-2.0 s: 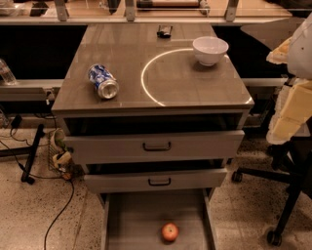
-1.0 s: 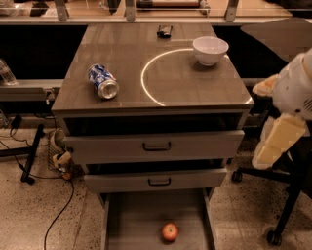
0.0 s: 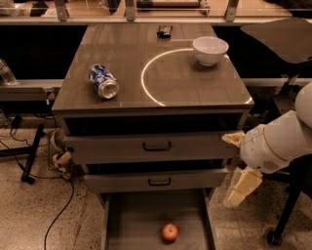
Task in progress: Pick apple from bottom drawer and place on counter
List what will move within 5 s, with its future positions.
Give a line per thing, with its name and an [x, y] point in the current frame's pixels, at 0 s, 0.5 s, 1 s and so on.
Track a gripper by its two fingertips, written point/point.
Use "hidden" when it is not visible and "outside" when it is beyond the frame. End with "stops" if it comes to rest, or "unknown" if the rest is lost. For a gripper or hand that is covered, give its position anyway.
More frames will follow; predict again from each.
robot gripper: [223, 138]/[229, 204] [207, 159]/[210, 223] [193, 172]/[195, 234] [185, 179]/[187, 235] [183, 183]/[186, 236] [184, 192]/[185, 243] [185, 200]/[184, 248] [183, 204]/[180, 248] [182, 208]/[177, 248] [181, 211]/[173, 248] [180, 210]/[168, 248]

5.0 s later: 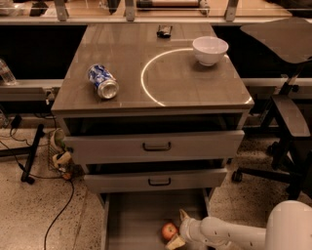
red apple: [170, 232] [170, 231] [171, 231] [171, 228] [174, 222] [178, 214] [179, 210] [178, 209] [181, 200] [179, 195] [181, 186]
robot gripper: [180, 210]/[168, 248] [177, 213]/[166, 244] [174, 217]/[165, 241] [172, 217]/[165, 237] [174, 210]/[167, 231] [176, 203]/[171, 224] [177, 198]/[172, 220] [176, 195]/[170, 221] [178, 186]/[173, 213] [176, 181]/[171, 209] [177, 170]/[172, 200]

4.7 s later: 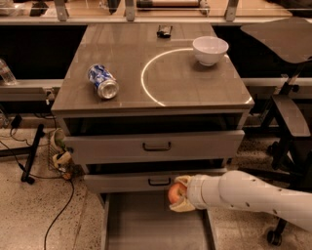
red apple: [179, 194] [182, 182] [186, 169] [187, 160] [179, 131] [171, 91] [174, 69] [181, 58] [188, 61] [192, 67] [193, 73]
robot gripper: [175, 179]/[171, 208] [178, 166]/[173, 196] [181, 152]/[176, 185] [182, 142]/[176, 176] [172, 113]/[168, 149] [163, 72]/[162, 110] [167, 50]/[165, 87] [176, 40]/[169, 73] [186, 45]/[175, 73] [191, 53]/[179, 76] [192, 59]/[179, 81]

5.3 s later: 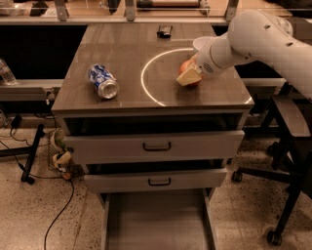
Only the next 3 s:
robot gripper: [191, 59]/[178, 81] [192, 55]/[177, 83] [196, 43]/[173, 92] [208, 15]/[174, 78] [230, 0]/[183, 62] [243, 0]/[194, 57] [273, 0]/[228, 46]

